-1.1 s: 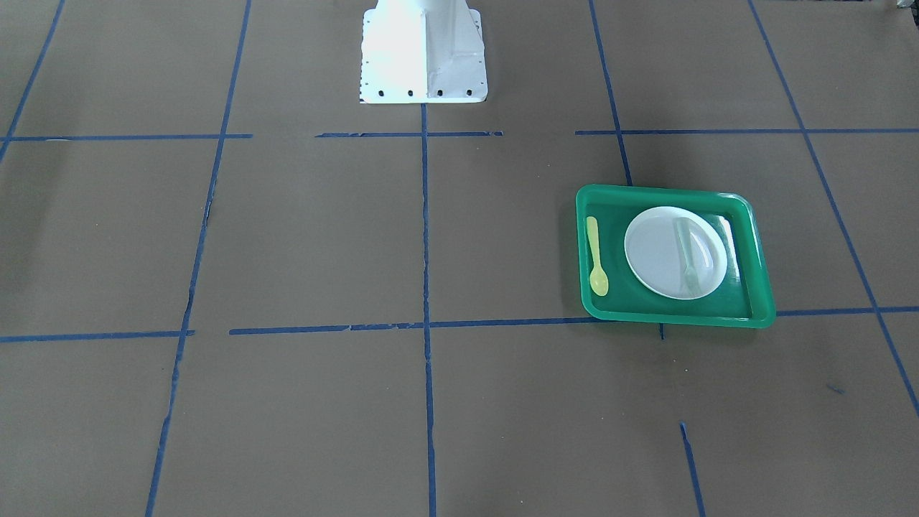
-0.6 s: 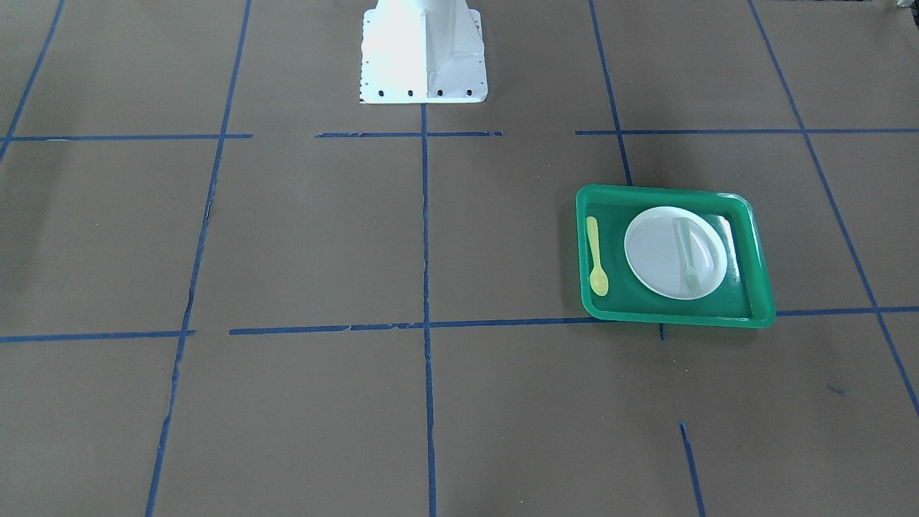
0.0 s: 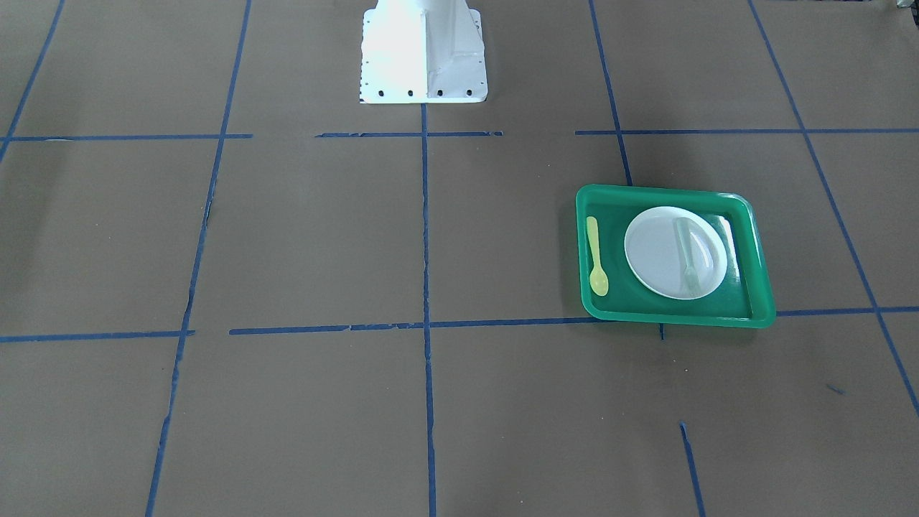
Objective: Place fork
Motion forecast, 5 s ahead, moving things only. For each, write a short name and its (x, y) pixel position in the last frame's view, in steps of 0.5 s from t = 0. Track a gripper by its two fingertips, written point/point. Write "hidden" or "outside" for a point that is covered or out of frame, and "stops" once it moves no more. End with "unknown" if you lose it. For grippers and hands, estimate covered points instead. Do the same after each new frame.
black robot gripper: outside outside outside (725, 219)/(731, 220) (690, 227)/(697, 226) (667, 233)/(675, 231) (670, 236)/(680, 234) (673, 238)/(685, 236) (674, 238)/(686, 237) (676, 238)/(686, 238) (685, 240)/(695, 240)

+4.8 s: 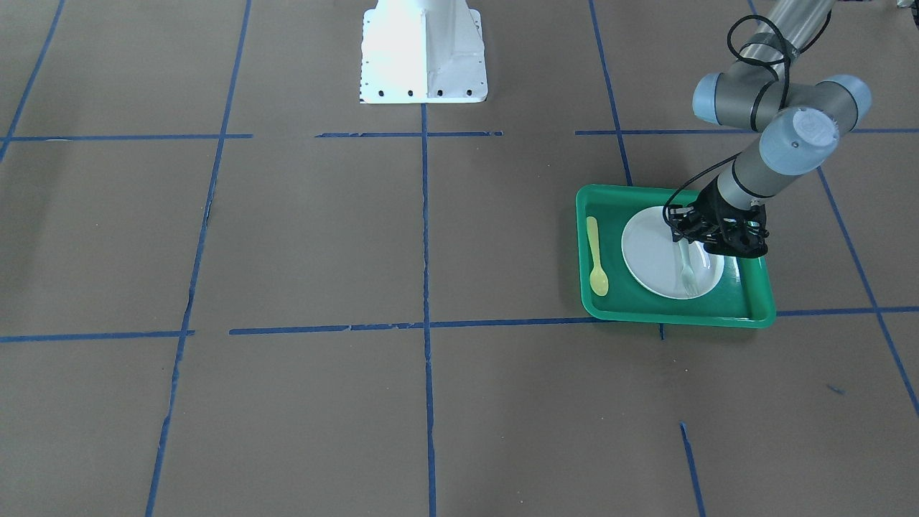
pale translucent plastic fork: (685, 254) (715, 264) (744, 272) (752, 267) (757, 261) (752, 260) (740, 263) (732, 264) stops
black robot gripper: (676, 238)/(686, 238) (702, 243)/(712, 242) (727, 247)/(737, 245) (736, 241)/(745, 241) (743, 237)/(752, 237) (738, 237)/(746, 235) (725, 233)/(736, 232) (717, 231)/(729, 229) outside outside outside

